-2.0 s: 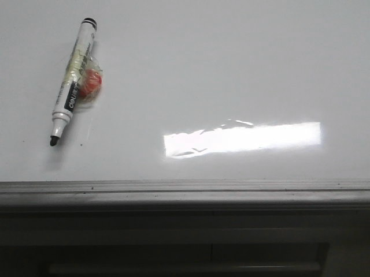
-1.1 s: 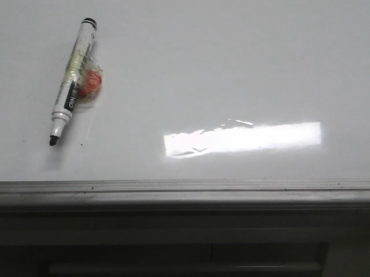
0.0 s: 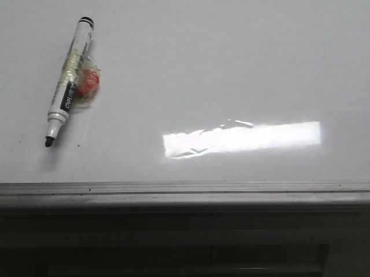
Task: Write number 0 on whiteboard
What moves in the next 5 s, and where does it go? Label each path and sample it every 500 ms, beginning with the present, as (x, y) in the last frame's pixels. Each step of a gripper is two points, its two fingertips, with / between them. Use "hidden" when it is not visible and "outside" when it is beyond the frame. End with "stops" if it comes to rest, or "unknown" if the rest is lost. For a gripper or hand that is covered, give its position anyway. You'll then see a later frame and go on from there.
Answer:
white marker with taped red magnet: (73, 80) (73, 80) (73, 80) (73, 80) (129, 45) (174, 15) (173, 19) (168, 33) hidden (296, 0) (279, 0)
left gripper: outside outside (20, 70)/(0, 78) (90, 114)/(51, 117) (117, 103)/(99, 87) (145, 93)/(149, 60) (141, 99)/(147, 66) (127, 115)/(134, 83) outside outside outside

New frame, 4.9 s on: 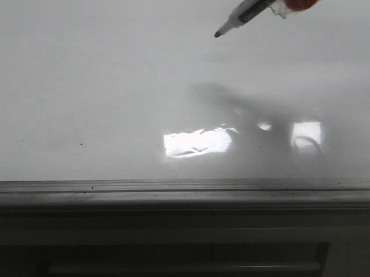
white marker with taped red magnet: (279, 0) (283, 0) (301, 0) (364, 0) hidden (298, 0) (278, 1) (266, 7) (270, 33) (303, 44) (322, 30)
right gripper: outside outside outside outside outside outside outside outside (275, 20)/(301, 28) (305, 15)/(330, 24) outside

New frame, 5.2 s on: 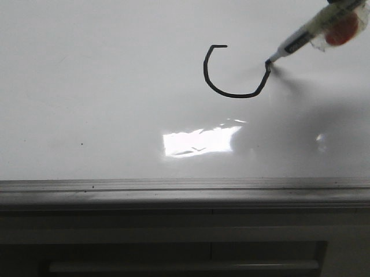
white marker with taped red magnet: (321, 23) (290, 9) (251, 14) hidden hidden hidden hidden hidden (12, 0) (84, 3) (117, 32)
left gripper: outside outside outside outside outside outside outside outside outside (102, 42)/(79, 51) (135, 67)/(113, 75)

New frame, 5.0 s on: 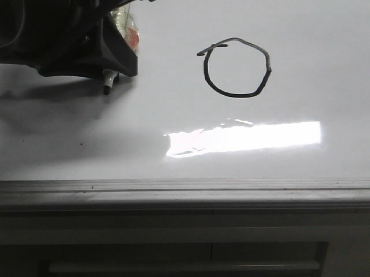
left gripper: (135, 67)/(113, 75) (137, 45)/(82, 63) outside outside outside outside outside outside outside outside outside

